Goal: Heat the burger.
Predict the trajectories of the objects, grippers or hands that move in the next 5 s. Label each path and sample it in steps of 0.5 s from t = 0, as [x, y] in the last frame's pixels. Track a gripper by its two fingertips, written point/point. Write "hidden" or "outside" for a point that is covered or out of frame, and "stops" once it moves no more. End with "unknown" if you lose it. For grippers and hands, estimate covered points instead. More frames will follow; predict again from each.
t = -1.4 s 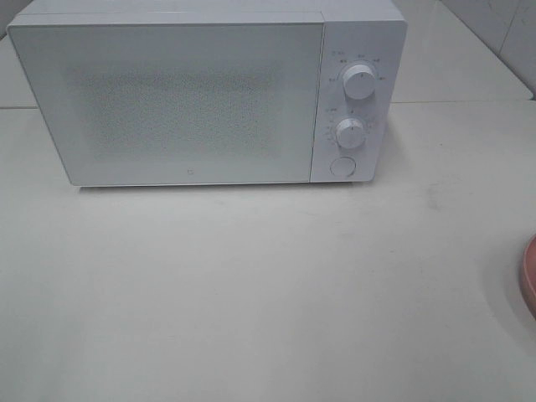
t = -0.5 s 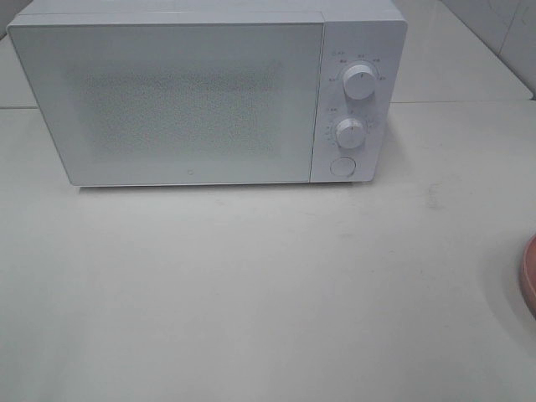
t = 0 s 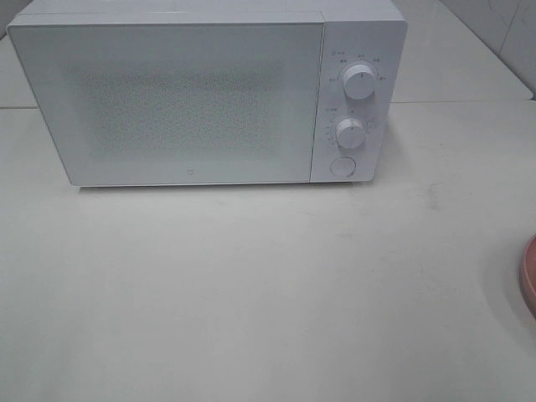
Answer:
black robot gripper: outside outside outside [491, 121]/[501, 122] [468, 132]/[484, 128] [426, 149]/[439, 149] [403, 163]/[416, 164] [380, 177]/[392, 179] [378, 182]/[385, 187] [387, 190]/[390, 198] [368, 191]/[370, 199]

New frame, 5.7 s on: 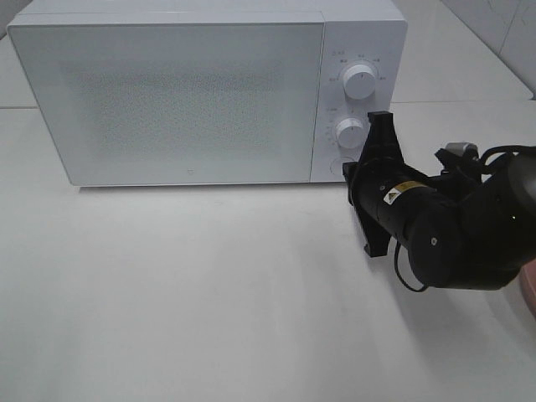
white microwave door: [174, 102] [174, 102] [174, 102] [174, 102] [175, 106] [159, 141] [117, 178] [106, 182] stops
black robot gripper: [345, 165]/[348, 172] [332, 168]/[335, 175] [335, 165]/[337, 172] [337, 162]/[338, 169] [337, 161]/[339, 167] [338, 160]/[339, 167] [338, 159]/[340, 166] [343, 157]/[345, 164] [345, 171]/[347, 177] [339, 218]/[345, 221] [367, 259]/[374, 261]

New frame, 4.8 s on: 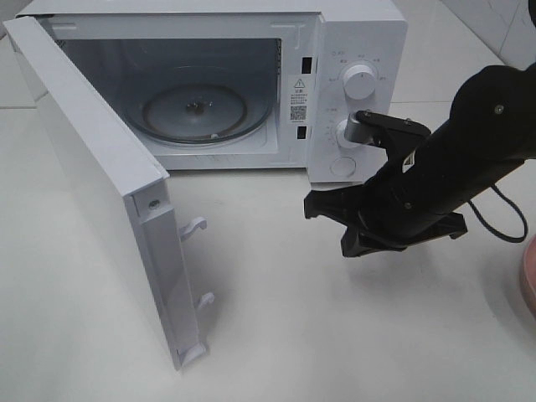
black robot gripper: [346, 251]/[353, 253] [398, 271]/[405, 274] [456, 263]/[464, 262] [473, 274]/[493, 270] [480, 290]/[515, 284] [489, 304]/[533, 295] [504, 306]/[533, 298] [518, 307]/[534, 300] [525, 308]/[534, 302] [529, 305]/[534, 299] [527, 303]/[532, 295]

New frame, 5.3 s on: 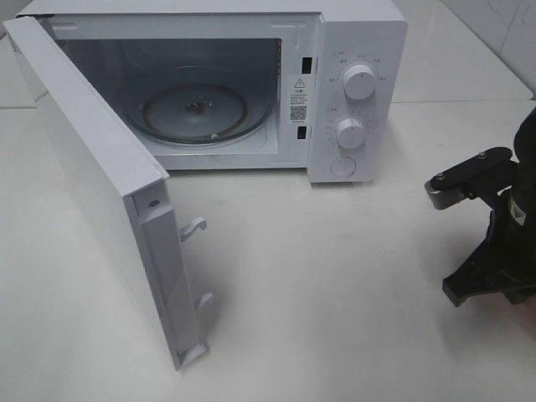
pink plate: hidden hidden [499, 263] [481, 262] [481, 254] [486, 243] [470, 250] [427, 258] [384, 264] [352, 256] [333, 241]
burger: hidden hidden hidden [491, 226] [492, 215] [494, 202] [473, 202] [420, 205] [369, 206] [337, 199] [322, 183]
black robot gripper: [518, 301]/[527, 293] [498, 315]/[505, 302] [483, 327]/[489, 311] [492, 335]/[497, 317] [510, 330]/[513, 311] [530, 322]/[531, 302] [522, 327]/[526, 306] [484, 328]/[492, 307] [440, 332]/[448, 315] [412, 328]/[415, 313] [396, 319]/[391, 305]

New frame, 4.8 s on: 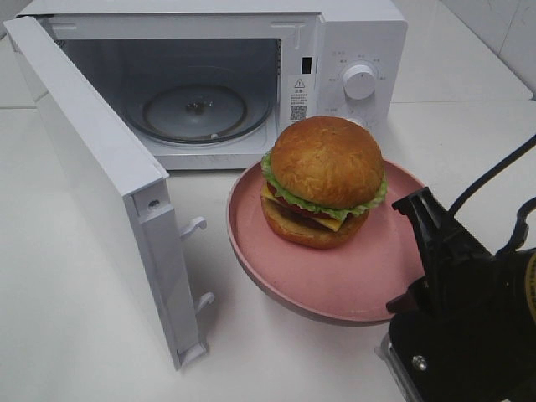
pink plate: [334, 240] [332, 241] [310, 258] [316, 227] [289, 211] [269, 185] [243, 165] [214, 147] [201, 134] [188, 120] [191, 116]
burger: [323, 182] [319, 184] [293, 207] [300, 178] [276, 165] [259, 141] [233, 124] [204, 110] [193, 96] [183, 83] [187, 82]
black robot gripper: [396, 318]/[391, 305] [397, 320]/[392, 306] [377, 335]/[372, 321] [375, 302]/[370, 288] [354, 262]/[356, 249] [328, 219]/[333, 206] [292, 193]/[297, 181] [254, 171]/[258, 159] [237, 157]/[241, 146] [220, 144]/[224, 133] [217, 142]/[219, 131]

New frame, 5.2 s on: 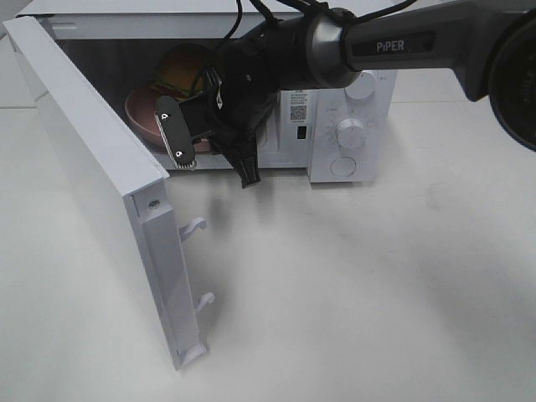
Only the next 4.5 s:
black robot gripper: [215, 142]/[218, 131] [214, 140]/[216, 127] [227, 159]/[227, 108] [249, 169]/[250, 88] [285, 167]/[291, 72] [346, 175]/[364, 108] [446, 194]/[476, 197] [513, 214]/[533, 226] outside outside

